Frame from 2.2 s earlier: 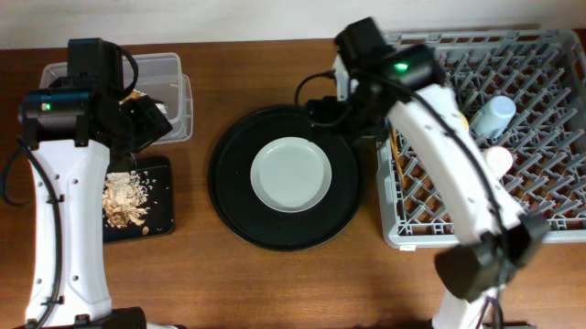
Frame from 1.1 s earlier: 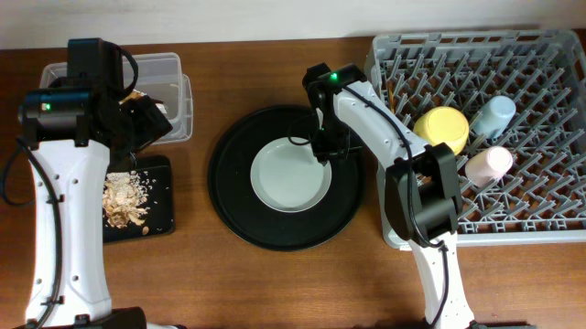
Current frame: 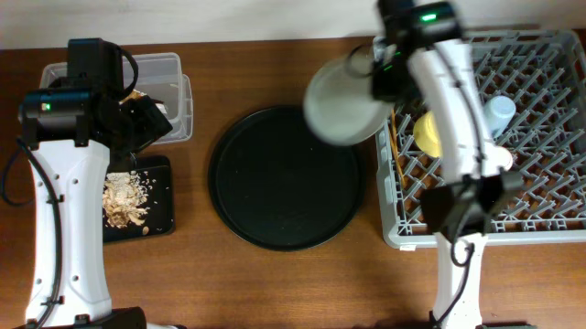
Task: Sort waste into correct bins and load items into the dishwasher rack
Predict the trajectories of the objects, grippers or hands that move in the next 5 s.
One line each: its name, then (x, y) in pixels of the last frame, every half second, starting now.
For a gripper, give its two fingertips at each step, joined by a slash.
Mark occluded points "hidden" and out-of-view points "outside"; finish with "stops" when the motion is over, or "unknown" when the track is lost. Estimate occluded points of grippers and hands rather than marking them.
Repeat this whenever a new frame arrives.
pale grey plate: (347, 101) (424, 66) (411, 66) (402, 71) (407, 77) (411, 76) (410, 74) (402, 71) (400, 65) stops
robot's right gripper: (400, 97)/(400, 97) (480, 66)/(480, 66) (452, 72)/(452, 72) (451, 67)/(451, 67) (442, 80)/(449, 81) (458, 35)/(487, 45) (463, 66)/(463, 66) (419, 62)/(419, 62) (468, 85)/(469, 85) (453, 192)/(508, 203) (445, 206)/(497, 219)

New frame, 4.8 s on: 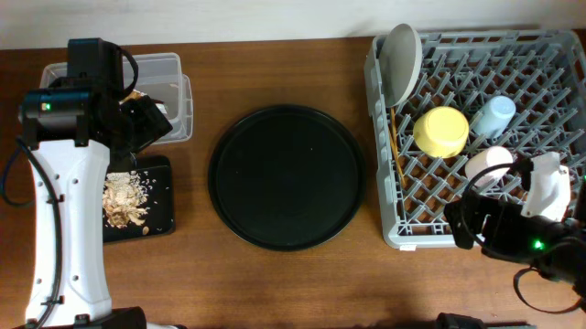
robot's left gripper: (110, 160)/(156, 127) (110, 160)/(156, 127) (110, 160)/(156, 127) (110, 160)/(156, 127) (110, 160)/(156, 127) (110, 160)/(156, 127) (110, 160)/(156, 127) (110, 160)/(156, 127) (110, 160)/(156, 127) (110, 160)/(156, 127) (102, 169)/(151, 138)
robot's right gripper: (446, 209)/(499, 221) (445, 206)/(497, 219) (458, 221)/(517, 224) (413, 203)/(458, 196) (415, 210)/(461, 206) (417, 203)/(462, 200) (418, 199)/(462, 197) (412, 202)/(460, 195) stops

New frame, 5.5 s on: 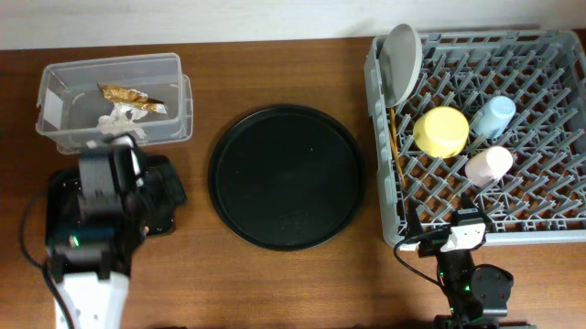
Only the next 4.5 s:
robot's left gripper: (121, 193)/(172, 176) (160, 222)/(205, 217) (161, 211)/(207, 210) (159, 209)/(207, 211) (150, 212)/(198, 210) (145, 210)/(195, 209) stops

